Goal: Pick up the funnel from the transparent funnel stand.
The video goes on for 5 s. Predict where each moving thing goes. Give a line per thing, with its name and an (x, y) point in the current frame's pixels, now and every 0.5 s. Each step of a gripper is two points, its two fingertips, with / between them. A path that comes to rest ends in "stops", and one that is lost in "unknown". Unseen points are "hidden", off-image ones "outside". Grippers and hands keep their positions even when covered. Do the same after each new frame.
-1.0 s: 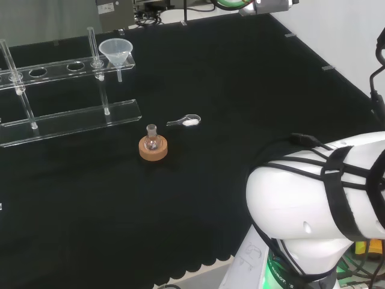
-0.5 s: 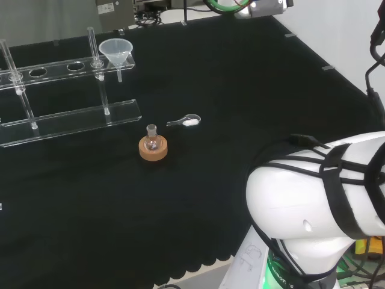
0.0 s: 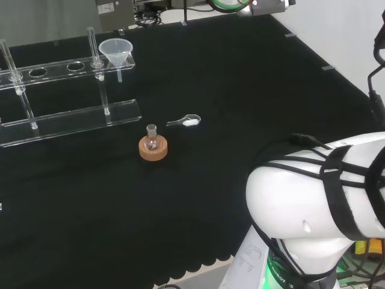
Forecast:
robot gripper: outside outside outside (139, 23)/(143, 1) (129, 30)/(134, 4) (112, 42)/(119, 10) (103, 51)/(111, 17) (102, 57)/(108, 25) (103, 60)/(108, 28) (104, 63)/(108, 31) (106, 67)/(107, 34)

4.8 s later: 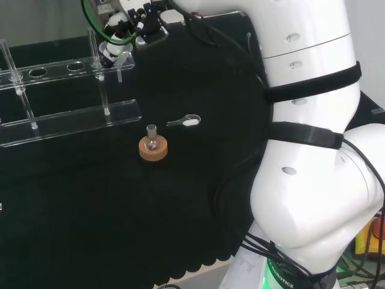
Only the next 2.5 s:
translucent plastic funnel: (117, 55) (117, 55) (116, 53) (115, 36) (117, 17) (125, 9)
robot gripper: (105, 65)/(108, 33) (108, 70)/(106, 37) (110, 71)/(108, 43) (106, 54)/(105, 27) (106, 35)/(106, 8) (114, 28)/(114, 2)

